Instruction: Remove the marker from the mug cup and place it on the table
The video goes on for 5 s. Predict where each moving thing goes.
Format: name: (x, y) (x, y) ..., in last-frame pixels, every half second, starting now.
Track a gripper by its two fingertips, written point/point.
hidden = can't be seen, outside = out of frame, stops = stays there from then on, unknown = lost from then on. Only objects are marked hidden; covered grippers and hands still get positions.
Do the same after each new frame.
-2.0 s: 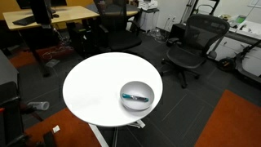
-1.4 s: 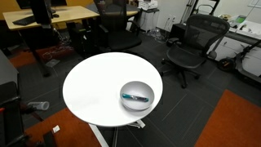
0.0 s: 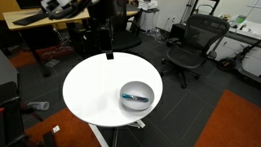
gripper: (112, 58)/(112, 45) (125, 73)/(125, 60) (131, 83)/(131, 69) (130, 89)/(131, 75) (133, 94)/(134, 80) (136, 98)/(137, 84) (138, 101)/(139, 87) (140, 103)/(140, 89) (140, 105)/(140, 92) (140, 104)/(140, 97) (141, 102)/(141, 99)

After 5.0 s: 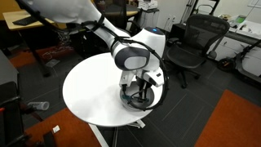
teal and black marker: (136, 98) (139, 86) (138, 73) (126, 61) (112, 60) (108, 67) (107, 73) (106, 79) (105, 85) (106, 89) (105, 88)
gripper: (141, 102)/(141, 99) (146, 92)/(146, 89) (146, 75)/(145, 73) (132, 61)/(131, 59) (119, 62)/(118, 60) (115, 69)/(114, 67) (113, 77)/(113, 74) (112, 82)/(111, 80) (111, 84)/(111, 82) (113, 85)/(111, 78) (116, 78)/(114, 68)

